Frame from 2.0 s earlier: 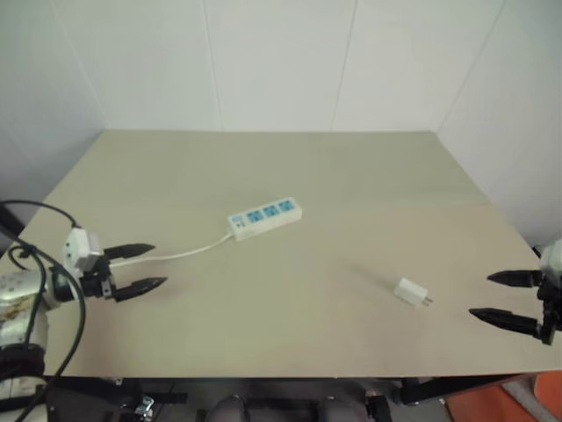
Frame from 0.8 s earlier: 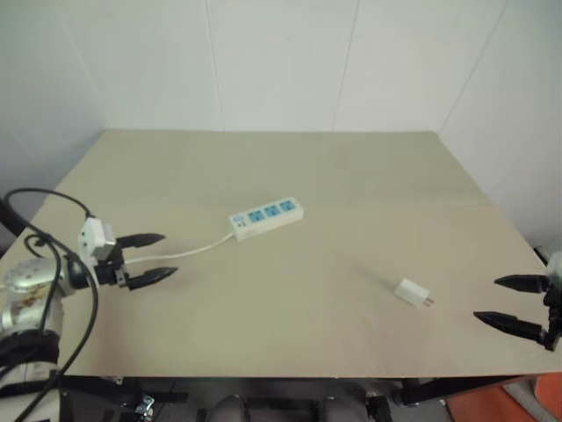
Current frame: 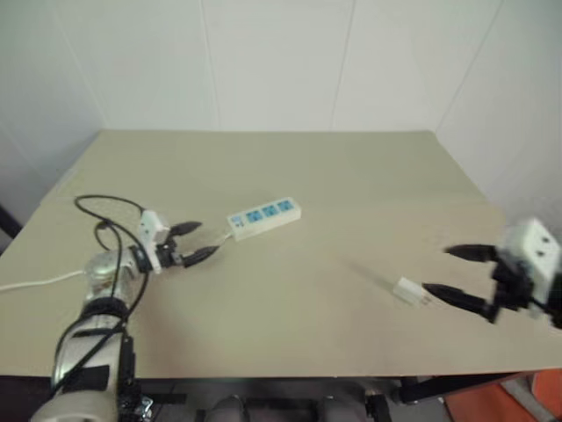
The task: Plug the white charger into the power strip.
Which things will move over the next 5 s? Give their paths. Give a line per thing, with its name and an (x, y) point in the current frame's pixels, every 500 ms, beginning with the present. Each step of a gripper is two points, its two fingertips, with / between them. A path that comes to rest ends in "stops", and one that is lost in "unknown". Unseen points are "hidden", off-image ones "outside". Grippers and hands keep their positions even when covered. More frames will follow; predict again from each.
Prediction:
white power strip with blue sockets: (266, 218) (271, 217) (270, 219) (276, 231) (281, 253) (277, 251) (277, 251) (277, 251) (277, 252) (277, 258) (278, 264)
left gripper: (203, 223)/(220, 246) (225, 226)/(243, 245) (235, 234)/(242, 240) (240, 246)/(245, 250) (243, 268)/(248, 276) (243, 264)/(255, 286) (244, 255)/(257, 279) (244, 246)/(259, 272) (245, 240)/(262, 267) (247, 246)/(261, 273) (249, 253)/(260, 278)
right gripper: (443, 251)/(421, 285) (378, 244)/(357, 277) (374, 243)/(351, 274) (369, 248)/(346, 279) (365, 253)/(343, 282) (363, 253)/(342, 282) (366, 254)/(345, 283) stops

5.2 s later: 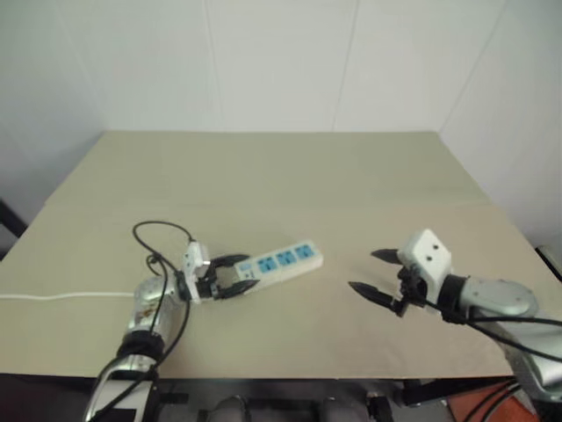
white power strip with blue sockets: (278, 266) (290, 286) (298, 294) stops
white charger: (413, 293) (415, 294) (416, 295) (416, 295) (397, 284) (349, 259) (311, 245) (289, 255) (277, 262) (281, 266) (282, 268)
left gripper: (250, 256)/(260, 280) (261, 270)/(264, 299) (268, 275)/(269, 306) stops
right gripper: (370, 253)/(348, 282) (401, 253)/(384, 284) (415, 260)/(402, 291) (409, 272)/(397, 297) (391, 269)/(382, 284) (345, 244)/(338, 258) (308, 230)/(303, 244) (287, 241)/(282, 253) (276, 248)/(271, 260) (279, 252)/(274, 264) (280, 254)/(275, 267)

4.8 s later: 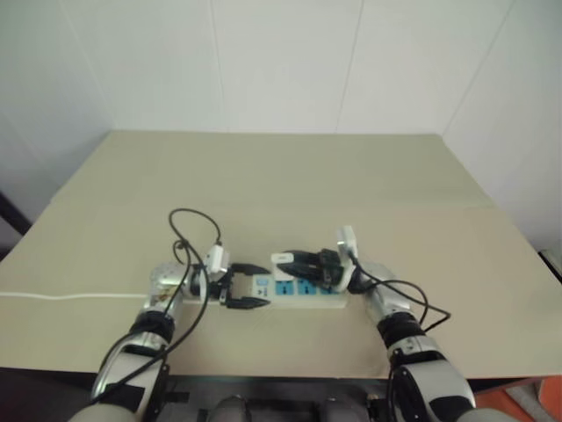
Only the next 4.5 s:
white charger: (283, 267) (282, 270) (284, 273) (283, 274) (282, 275) stops
left gripper: (271, 273)/(270, 302) (270, 273)/(270, 302) (271, 273)/(270, 302) (270, 274)/(270, 303) (269, 275)/(269, 303) (268, 275)/(269, 303) (267, 276)/(268, 305) (264, 277)/(264, 307) (253, 271)/(251, 305) (242, 266)/(237, 304)
right gripper: (281, 253)/(276, 266) (279, 256)/(275, 269) (282, 259)/(278, 273) (282, 260)/(277, 275) (281, 261)/(277, 276) (281, 262)/(277, 277) (280, 265)/(275, 280) (284, 266)/(279, 284) (306, 264)/(304, 290) (328, 261)/(329, 295)

